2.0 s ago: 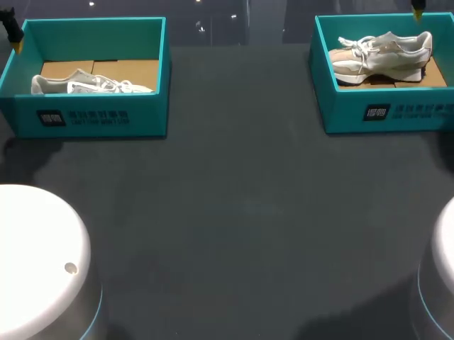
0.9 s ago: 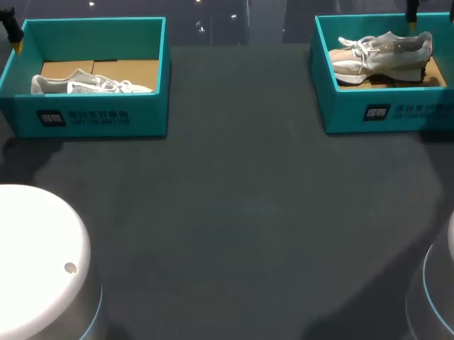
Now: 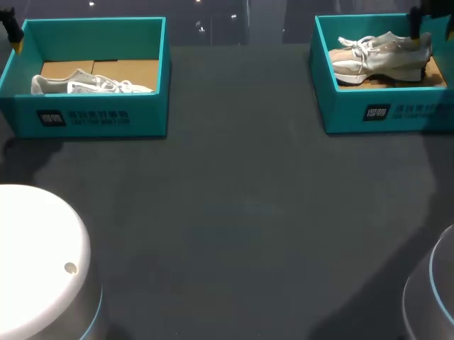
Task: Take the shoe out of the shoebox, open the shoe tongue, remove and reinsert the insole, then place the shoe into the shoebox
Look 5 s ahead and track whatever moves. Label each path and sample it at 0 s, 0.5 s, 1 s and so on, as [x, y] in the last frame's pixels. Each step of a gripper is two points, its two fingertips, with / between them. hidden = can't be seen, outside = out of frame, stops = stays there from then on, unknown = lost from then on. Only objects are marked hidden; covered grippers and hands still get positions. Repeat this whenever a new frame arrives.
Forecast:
white and beige sneaker: [382, 60] [382, 60] [382, 60] [382, 60] [380, 60] [383, 51] [386, 43] [389, 33] [394, 20] [388, 15] [371, 21]
robot's right gripper: [417, 46]/[445, 41] [413, 53]/[440, 48] [412, 59]/[436, 56] [413, 62]/[434, 59] [422, 62]/[428, 61] [424, 55]/[430, 54] [432, 48]/[437, 48] [442, 33]/[448, 32] [450, 19]/outside [448, 13]/outside [434, 14]/[441, 12]

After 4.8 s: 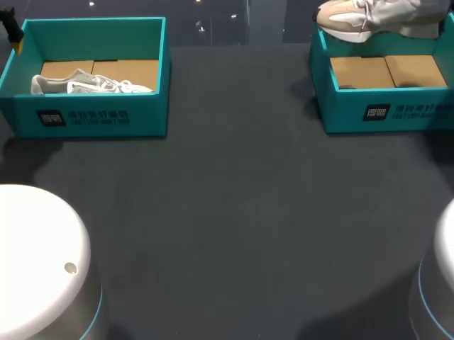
white and beige sneaker: [383, 13] [353, 32] [323, 57] [294, 103] [265, 149] [253, 179] [247, 204] [246, 217] [245, 222] stops
robot's right gripper: [442, 12]/[449, 11] [419, 23]/[427, 22] [392, 53]/[400, 52] [368, 96]/[377, 95] [340, 146]/[349, 145] [325, 178]/[333, 178] [317, 202]/[325, 201] [316, 217]/[323, 216] [312, 220]/[320, 219] [310, 221]/[317, 221] [299, 216]/[334, 214]

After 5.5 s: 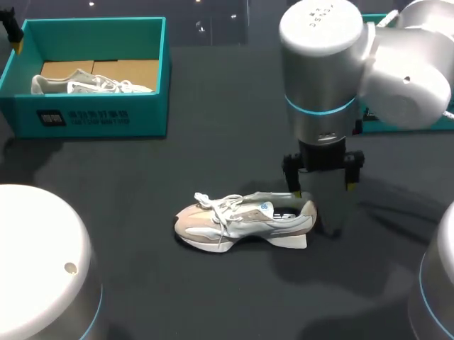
robot's right gripper: [301, 196]/[343, 189] [319, 171]/[362, 158] [337, 164]/[377, 148] [340, 165]/[380, 150] [338, 158]/[369, 131] [354, 168]/[376, 137] [361, 165]/[383, 135] [360, 164]/[383, 135] [360, 167]/[376, 134] [385, 191]/[389, 154] [399, 207]/[399, 172]

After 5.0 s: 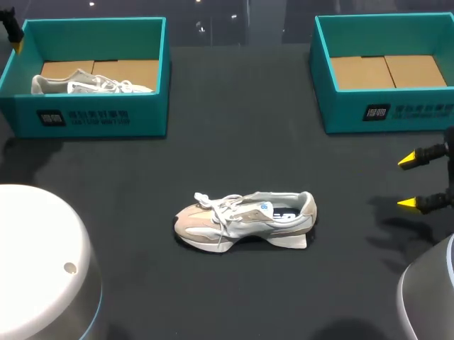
robot's right gripper: [399, 207]/[399, 172] [400, 210]/[401, 175] [399, 226]/[399, 193] [392, 229]/[393, 196] [367, 233]/[368, 200] [346, 233]/[348, 201] [345, 232]/[347, 200] [328, 234]/[330, 202] [313, 236]/[315, 203] [301, 237]/[303, 204] [292, 238]/[292, 205]

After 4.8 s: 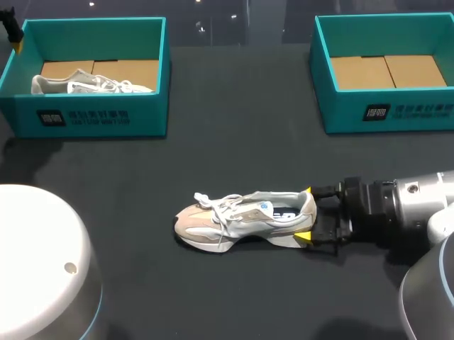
robot's right gripper: [295, 237]/[296, 204] [287, 238]/[287, 205] [284, 236]/[285, 207] stops

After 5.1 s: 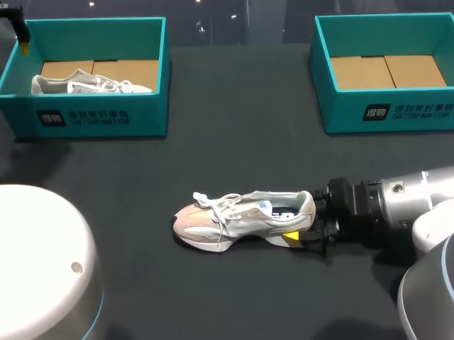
robot's left gripper: [23, 55]/outside [40, 74]/outside [41, 69]/outside [57, 95]/[22, 114] [99, 119]/[73, 143] [100, 124]/[77, 149] [127, 156]/[126, 184] [145, 163]/[161, 190] [163, 177]/[195, 197] [173, 181]/[214, 189] [189, 201]/[232, 197]

